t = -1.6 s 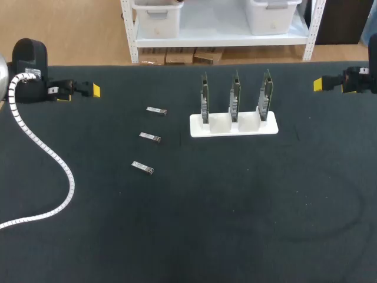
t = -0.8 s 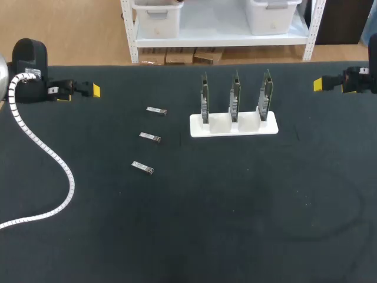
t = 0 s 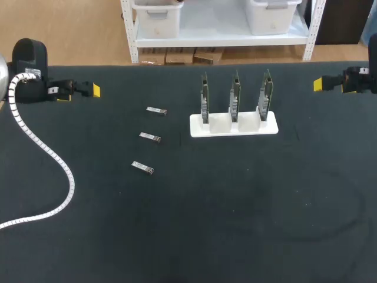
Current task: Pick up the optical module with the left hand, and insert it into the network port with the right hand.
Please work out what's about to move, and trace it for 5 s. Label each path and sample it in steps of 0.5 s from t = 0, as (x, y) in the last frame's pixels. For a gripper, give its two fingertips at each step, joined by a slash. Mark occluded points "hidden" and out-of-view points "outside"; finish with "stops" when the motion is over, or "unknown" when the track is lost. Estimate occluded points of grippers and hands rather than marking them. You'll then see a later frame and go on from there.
robot's left gripper: (69, 97)/(97, 94) (69, 97)/(97, 94) (69, 97)/(97, 94) (82, 93)/(107, 97) (98, 83)/(114, 96) (113, 97)/(123, 114) (115, 96)/(126, 113) (115, 96)/(125, 113) (115, 96)/(125, 113) (128, 93)/(133, 118) (138, 108)/(140, 133)

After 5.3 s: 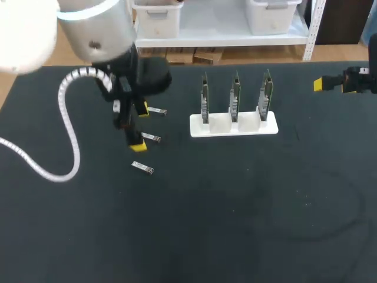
robot's left gripper: (144, 112)/(142, 143) (138, 129)/(135, 162) (137, 130)/(134, 163) (134, 132)/(125, 164) (149, 147)/(136, 180) (135, 152)/(121, 183) (135, 148)/(120, 179) (141, 148)/(120, 174) (151, 149)/(132, 176) (147, 155)/(127, 183) (146, 153)/(127, 181)

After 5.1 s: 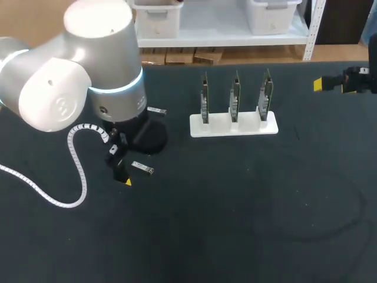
silver optical module: (143, 167) (143, 167) (143, 167) (143, 167) (143, 167) (143, 167) (143, 167) (143, 167) (143, 167) (147, 159) (150, 121)
robot's left gripper: (146, 154)/(128, 182) (146, 157)/(128, 184) (146, 157)/(128, 184) (146, 155)/(129, 181) (145, 156)/(129, 182) (144, 157)/(127, 182) (142, 154)/(126, 180) (143, 155)/(128, 180) (140, 159)/(132, 173) (139, 159)/(137, 162) (141, 122)/(140, 126)

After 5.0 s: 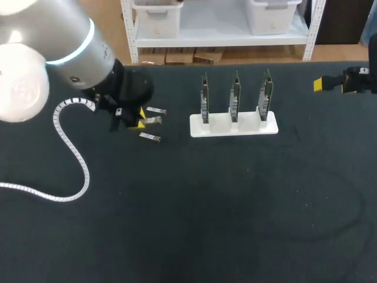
silver optical module: (150, 121) (153, 93) (152, 95) (159, 76) (172, 60) (185, 55) (197, 50) (216, 48) (230, 49) (219, 60) (211, 61)
robot's left gripper: (141, 122)/(140, 126) (145, 94)/(145, 99) (143, 94)/(143, 99) (149, 85)/(150, 90) (173, 46)/(174, 52) (196, 51)/(197, 57) (195, 50)/(196, 56) (205, 51)/(206, 57) (230, 50)/(231, 55) (221, 67)/(223, 72) (207, 66)/(208, 71)

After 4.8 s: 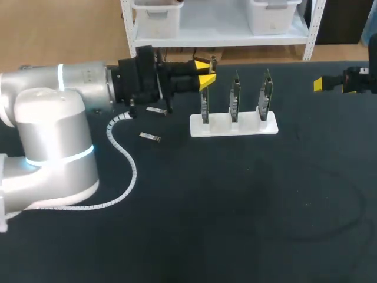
silver optical module: (213, 66) (210, 54) (214, 58) (210, 60) (213, 58) (216, 57) (214, 56) (211, 56) (209, 57) (216, 55) (223, 58)
robot's left gripper: (213, 69)/(215, 74) (209, 59)/(210, 64) (214, 63)/(215, 67) (209, 66)/(210, 70) (214, 64)/(214, 69) (215, 62)/(215, 67) (215, 56)/(215, 61) (211, 64)/(211, 68) (208, 64)/(209, 68) (216, 62)/(216, 66) (224, 66)/(224, 70)

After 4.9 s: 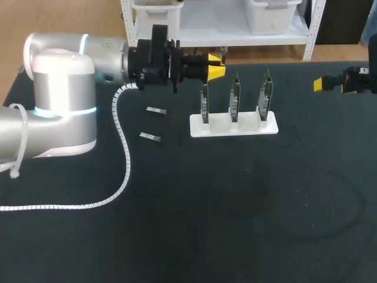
silver optical module: (223, 57) (221, 60) (219, 64) stops
robot's left gripper: (223, 64)/(223, 68) (218, 70)/(219, 74) stops
robot's right gripper: (317, 88)/(343, 90) (317, 88)/(343, 90) (317, 88)/(343, 90) (317, 88)/(343, 90) (317, 88)/(343, 90) (308, 85)/(333, 80) (313, 78)/(333, 60) (292, 76)/(305, 49) (272, 88)/(274, 60) (272, 86)/(270, 60) (265, 74)/(257, 42)

